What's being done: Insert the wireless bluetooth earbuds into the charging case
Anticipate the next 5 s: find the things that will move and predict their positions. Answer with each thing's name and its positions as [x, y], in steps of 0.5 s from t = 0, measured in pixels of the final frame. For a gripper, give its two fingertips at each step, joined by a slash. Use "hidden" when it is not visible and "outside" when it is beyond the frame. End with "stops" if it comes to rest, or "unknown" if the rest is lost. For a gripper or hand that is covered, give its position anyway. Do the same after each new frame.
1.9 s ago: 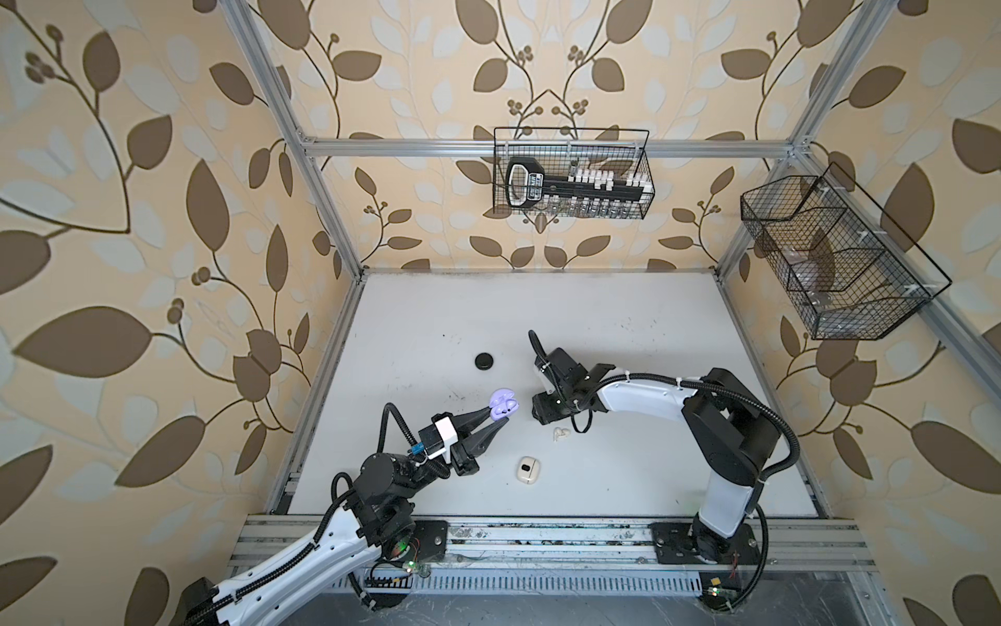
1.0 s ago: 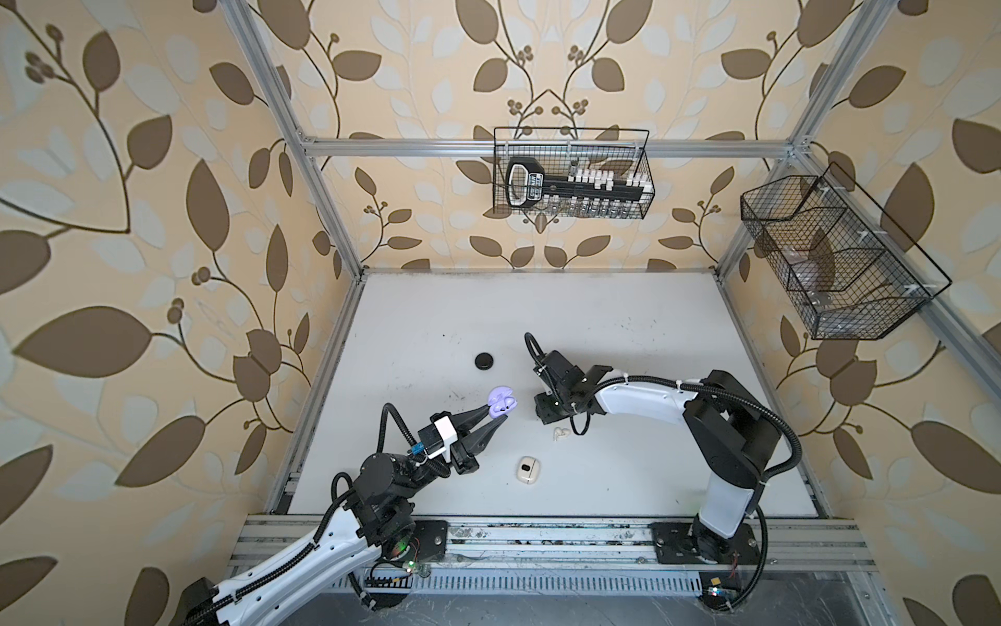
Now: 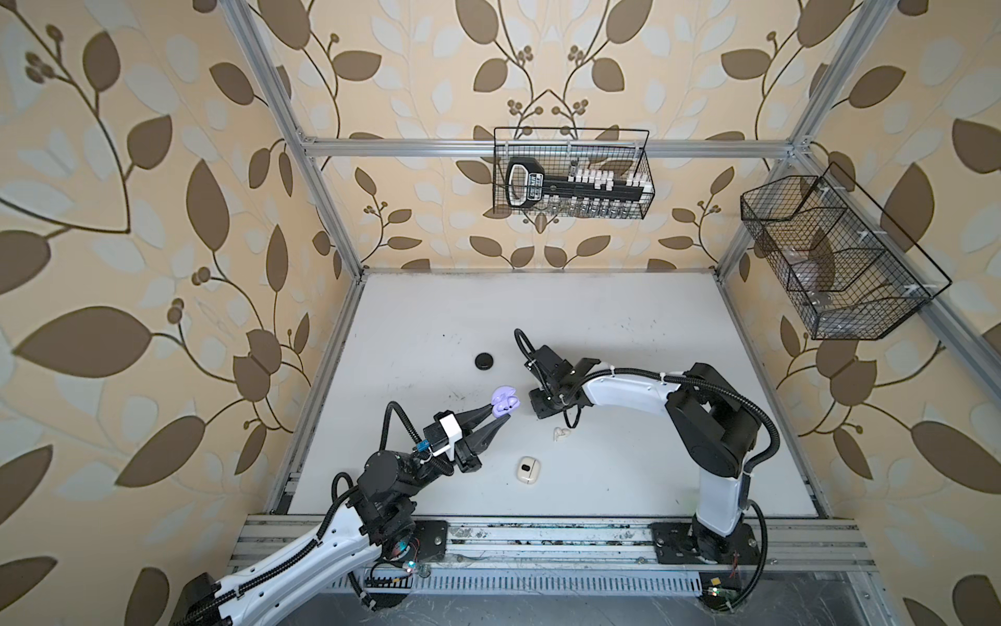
purple charging case: [505, 401] [504, 401] [503, 401] [502, 401] [502, 401] [502, 401] [505, 402] [524, 396] [528, 390] stops
robot's left gripper: [502, 404]/[508, 413] [502, 404]/[508, 413] [502, 404]/[507, 413] [500, 404]/[506, 413] [500, 404]/[506, 413] [500, 404]/[506, 413] [502, 405]/[508, 414] [521, 401]/[526, 409] [525, 392]/[531, 401] stops
robot's right gripper: [536, 407]/[549, 402] [535, 407]/[544, 403] [536, 408]/[543, 405] [535, 409]/[543, 405] [535, 411]/[544, 407] [537, 410]/[543, 408] [549, 397]/[554, 395] [572, 368]/[578, 367] [566, 367]/[571, 364] [553, 392]/[557, 388] [536, 393]/[539, 389]

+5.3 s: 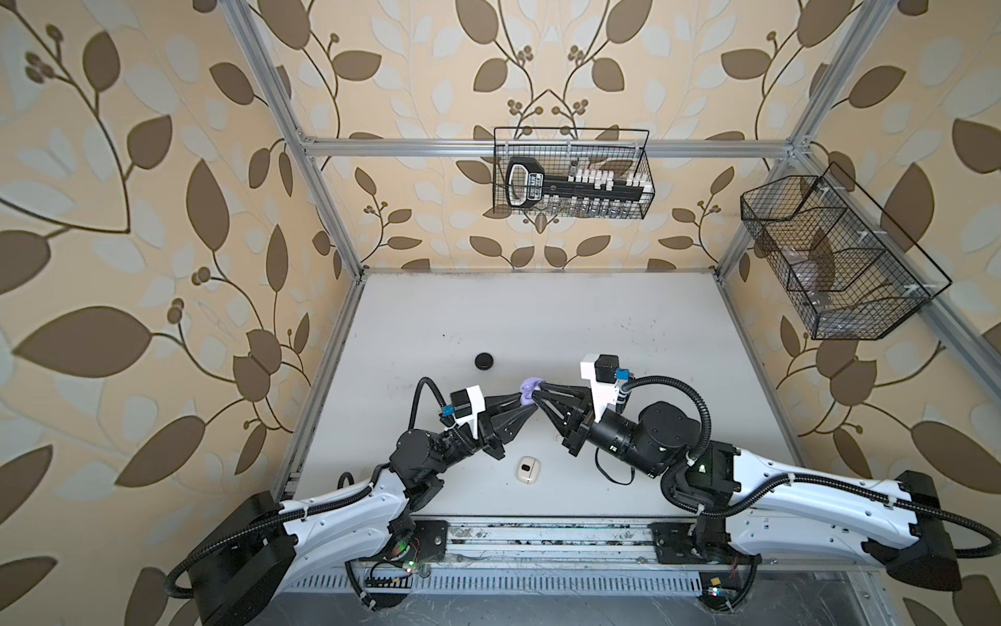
robot's right gripper: [534, 393]/[538, 389] [534, 389]/[537, 385] [530, 388]/[534, 385] [529, 389]/[532, 387] [530, 392]/[533, 389] [529, 396]/[532, 393] [529, 399]/[532, 397] [524, 407]/[532, 400] [523, 417]/[535, 407] [540, 404]/[543, 402] [532, 405]/[535, 402]

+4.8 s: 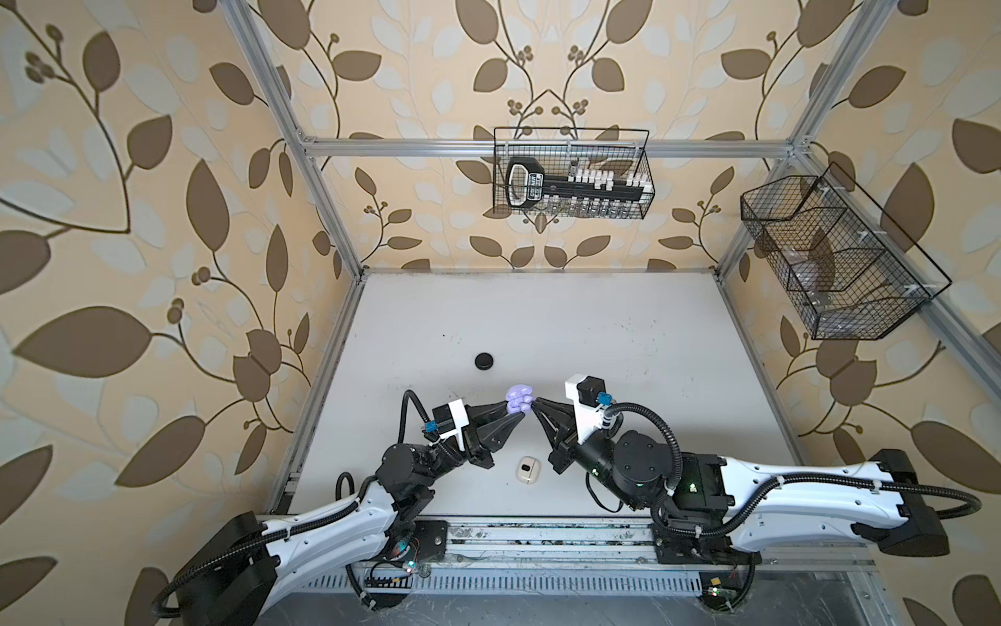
purple charging case: [519, 398] [518, 396] [519, 396] [521, 399] [523, 401] [530, 407] [549, 420] [548, 417] stops
purple earbud: [527, 398] [526, 396] [526, 396] [527, 398] [529, 400] [536, 408] [555, 422] [554, 418] stops
robot's left gripper: [518, 403]/[522, 412] [517, 401]/[521, 410] [517, 400]/[521, 409] [517, 401]/[522, 410] [520, 405]/[524, 414] [528, 409]/[532, 419] [544, 423]/[546, 434] [545, 421]/[548, 431] [542, 416]/[545, 426] stops
robot's right gripper: [533, 405]/[536, 402] [528, 405]/[534, 400] [522, 408]/[534, 398] [518, 409]/[535, 396] [513, 410]/[535, 395] [571, 353]/[601, 339] [547, 381]/[568, 363] [542, 384]/[561, 366] [537, 393]/[552, 375] [542, 394]/[555, 377] [549, 395]/[561, 377]

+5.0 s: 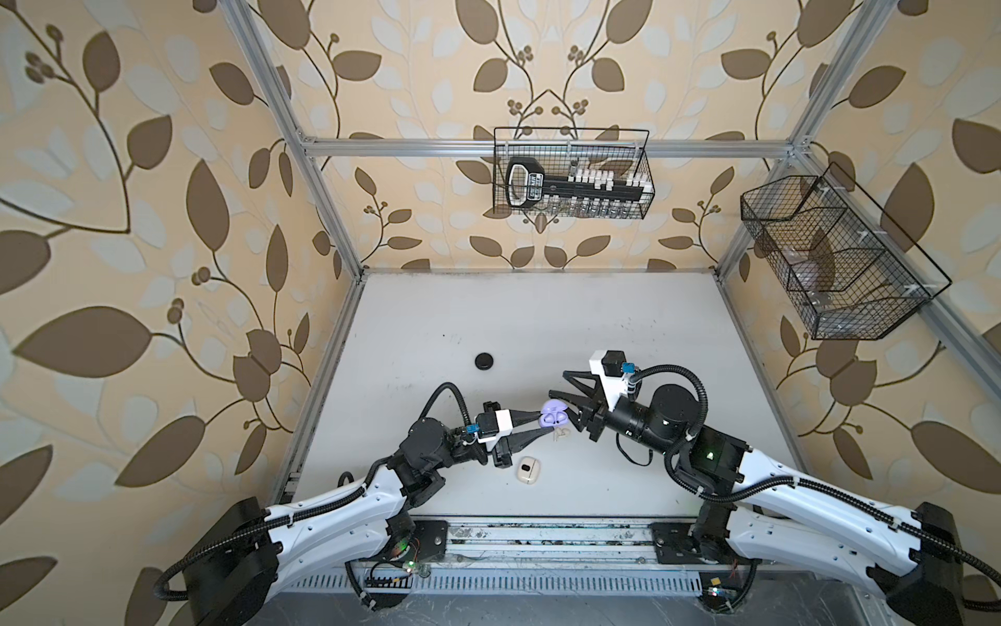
purple charging case: [554, 413] [556, 413] [545, 408] [537, 361] [525, 338] [521, 358] hidden hidden hidden [543, 377] [543, 377]
robot's left gripper: [549, 413]/[552, 424] [555, 414]/[557, 424] [549, 406]/[552, 415] [533, 356]/[539, 361] [524, 343]/[530, 342] [519, 361]/[526, 359] [543, 379]/[549, 377] [544, 378]/[551, 376] [532, 375]/[556, 370] [486, 352]/[521, 346] [440, 367]/[477, 360]
robot's right gripper: [549, 395]/[562, 377] [557, 397]/[569, 379] [556, 409]/[565, 388] [581, 370]/[603, 356] [609, 352]/[635, 351] [624, 345]/[651, 347] [621, 350]/[649, 352] [619, 351]/[648, 353] [621, 351]/[650, 353] [617, 353]/[645, 354] [559, 433]/[586, 422]

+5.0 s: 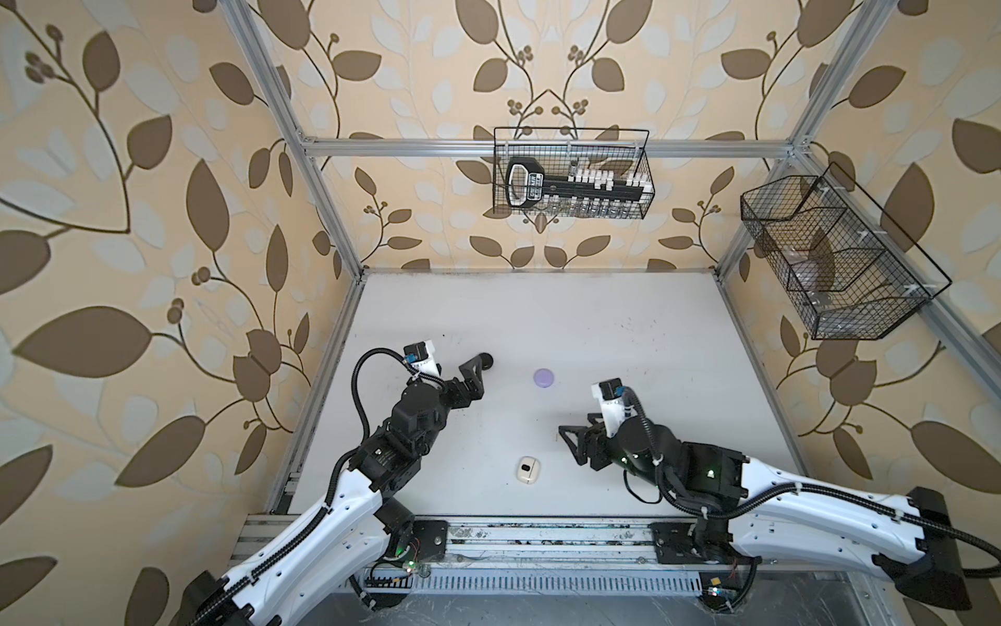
cream charging case: [529, 468] [529, 468] hidden hidden hidden hidden hidden hidden [568, 392] [571, 394] [552, 418]
robot's left gripper: [441, 365]/[479, 359] [431, 368]/[469, 361] [429, 369]/[467, 362] [428, 371]/[466, 364] [427, 371]/[465, 364] [423, 371]/[461, 364] [422, 371]/[461, 364] [433, 371]/[470, 369] [463, 379]/[494, 394] [486, 384]/[512, 406] [512, 395]/[528, 419]
robot's right gripper: [561, 428]/[588, 418] [542, 480]/[568, 471] [510, 486]/[534, 479] [501, 479]/[525, 469] [497, 470]/[521, 459] [498, 466]/[520, 453] [501, 464]/[516, 454] [535, 422]/[552, 410] [560, 396]/[577, 382] [563, 404]/[579, 388] [545, 430]/[557, 411]

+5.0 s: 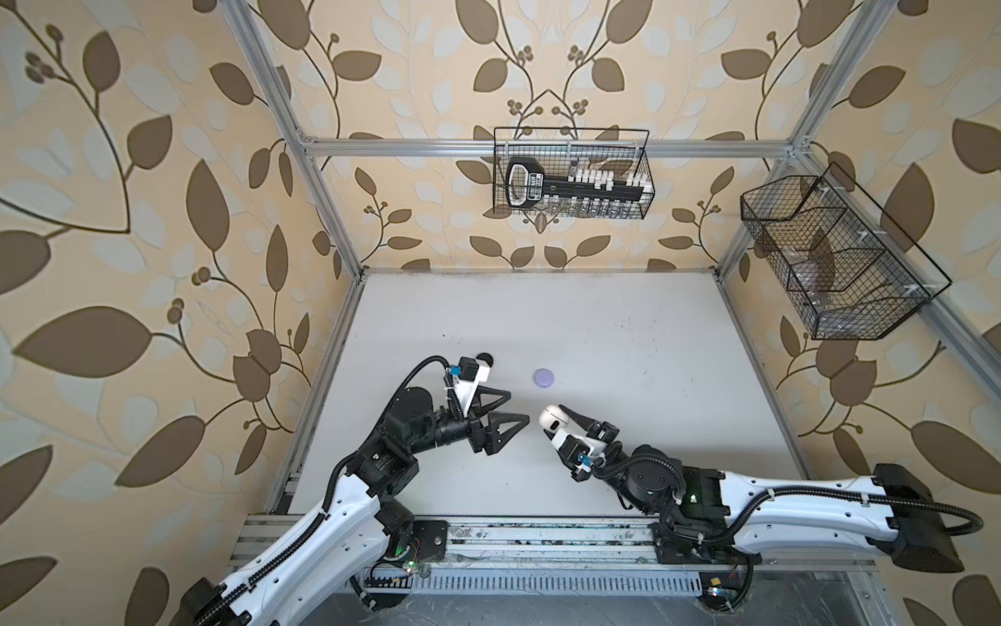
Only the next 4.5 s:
cream charging case: [552, 418] [547, 421] [547, 421] [549, 419] [551, 417] [545, 413] [538, 432] stops
robot's left gripper: [511, 395]/[527, 419] [528, 409]/[538, 430] [543, 418]/[549, 437] [549, 422]/[554, 434] [550, 421]/[554, 429] [540, 415]/[545, 424] [536, 432]/[539, 443] stops
robot's right gripper: [547, 428]/[559, 410] [541, 434]/[552, 415] [541, 433]/[552, 414] [543, 431]/[555, 412] [544, 430]/[555, 412] [551, 438]/[575, 402] [549, 443]/[565, 410] [548, 443]/[561, 412] [550, 426]/[565, 399] [564, 405]/[587, 378]

